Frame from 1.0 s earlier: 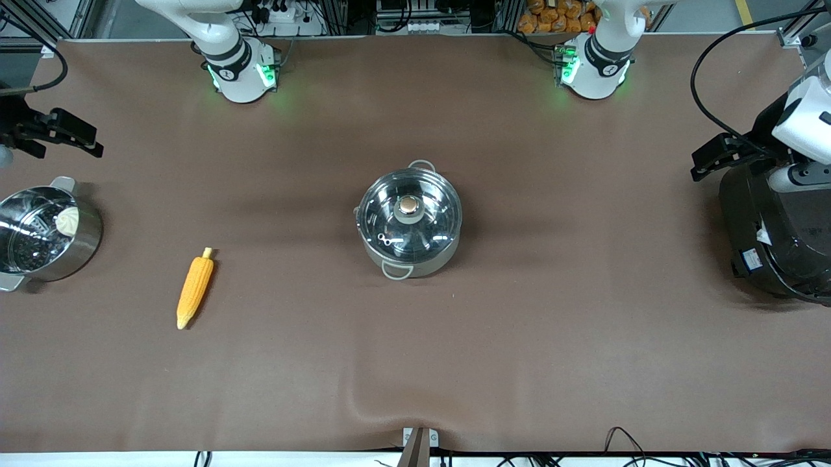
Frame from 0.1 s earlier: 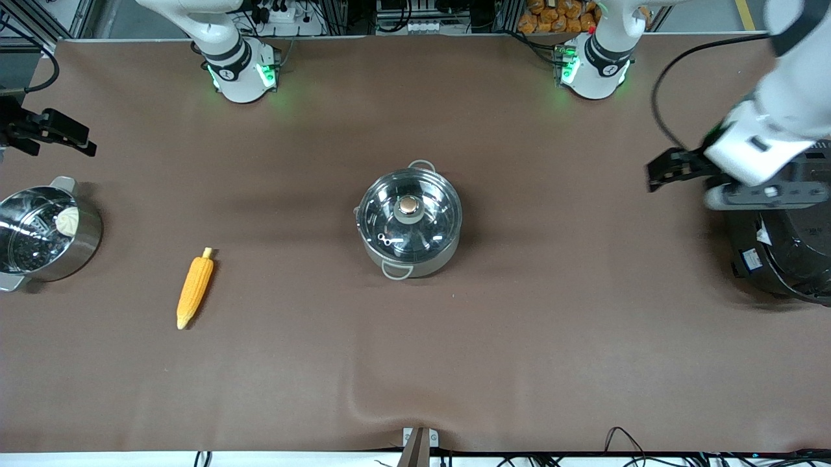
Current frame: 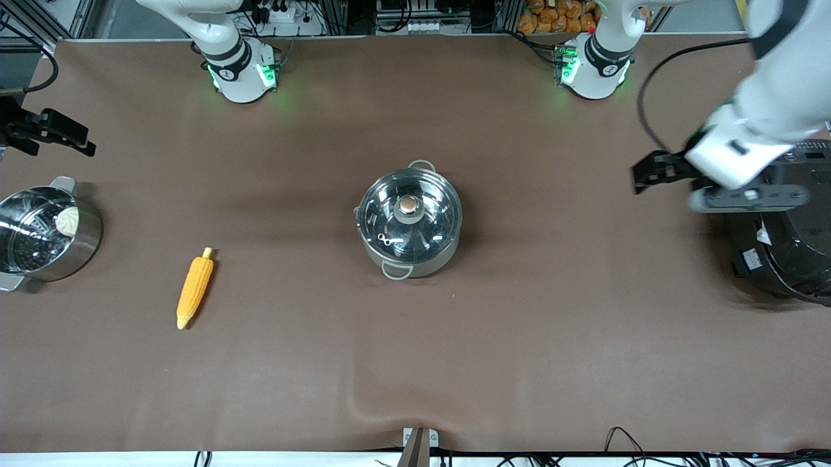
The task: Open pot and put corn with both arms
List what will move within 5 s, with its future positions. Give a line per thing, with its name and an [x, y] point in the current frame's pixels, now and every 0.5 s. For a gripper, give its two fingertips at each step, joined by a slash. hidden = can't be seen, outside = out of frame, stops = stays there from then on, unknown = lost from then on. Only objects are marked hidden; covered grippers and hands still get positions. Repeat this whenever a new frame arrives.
glass pot lid: [409, 214] [409, 214] [409, 214] [409, 214] [409, 214] [411, 215] [415, 216] [477, 215] [573, 225] [588, 243] [590, 243]
yellow corn cob: [195, 288] [195, 288] [195, 288] [195, 288] [195, 288] [195, 288] [195, 288] [195, 288] [205, 285] [215, 273] [263, 257]
robot's left gripper: [636, 191]/[688, 189] [494, 201]/[538, 188] [417, 216]/[451, 195] [397, 215]/[429, 194] [398, 217]/[427, 198] [400, 216]/[417, 204] [400, 216]/[417, 205] [454, 206]/[475, 195] [572, 226]/[594, 218] [582, 244]/[601, 238] [584, 243]/[602, 238]
robot's right gripper: [40, 150]/[92, 151] [32, 150]/[84, 151] [34, 155]/[86, 157] [80, 206]/[126, 206] [119, 255]/[157, 258] [146, 271]/[180, 276] [169, 276]/[201, 284] [183, 277]/[204, 281] [198, 277]/[215, 278] [206, 263]/[221, 259] [249, 248]/[264, 241]

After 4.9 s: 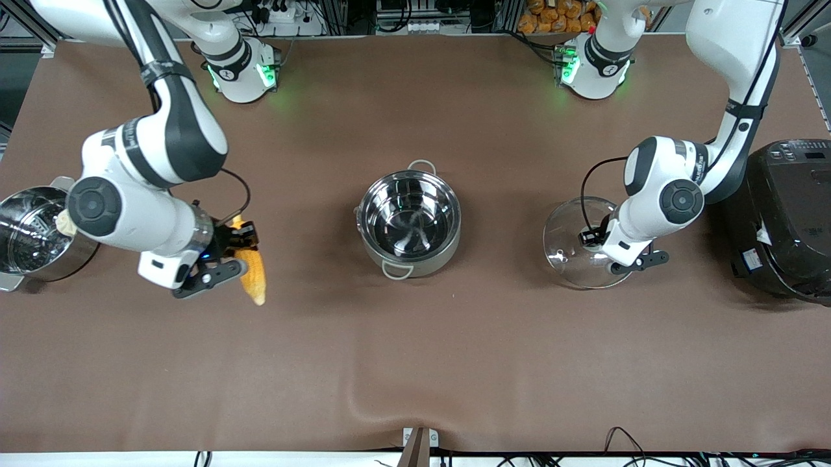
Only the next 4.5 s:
yellow corn cob: [249, 262] [338, 231] [381, 219] [394, 219] [407, 219] stops
robot's left gripper: [585, 242]/[603, 238] [578, 246]/[595, 241] [579, 254]/[612, 246] [653, 233]/[696, 223] [686, 205]/[736, 194] [688, 202]/[739, 191] [701, 197]/[755, 190] [701, 197]/[755, 189] [697, 195]/[752, 189] [708, 193]/[762, 186]
robot's right gripper: [240, 252]/[255, 245] [318, 220]/[332, 211] [372, 209]/[385, 201] [388, 222]/[400, 213] [394, 218]/[405, 209] [391, 214]/[415, 197] [350, 228]/[386, 211] [208, 220]/[254, 207] [86, 179]/[137, 171] [46, 162]/[100, 161]

